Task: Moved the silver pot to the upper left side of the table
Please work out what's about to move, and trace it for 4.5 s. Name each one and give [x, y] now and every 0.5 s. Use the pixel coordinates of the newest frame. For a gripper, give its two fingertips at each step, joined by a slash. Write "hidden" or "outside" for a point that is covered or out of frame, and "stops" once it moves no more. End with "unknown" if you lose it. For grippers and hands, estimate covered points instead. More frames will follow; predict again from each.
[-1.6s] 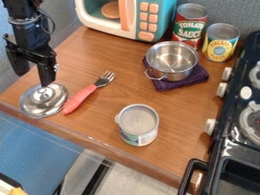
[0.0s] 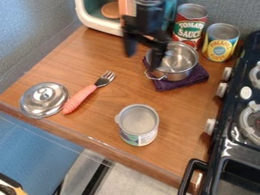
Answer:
silver pot: [171, 61] [171, 61] [169, 60] [160, 58] [123, 53] [90, 54] [82, 53] [75, 52] stops
robot gripper: [130, 56]/[154, 69] [164, 65]/[189, 76] [176, 67]/[192, 75] [174, 65]/[181, 70] [137, 54]/[142, 59] [102, 53]/[108, 58] [93, 56]/[101, 62] [85, 57]/[96, 64] [77, 51]/[99, 59] [71, 47]/[94, 56]

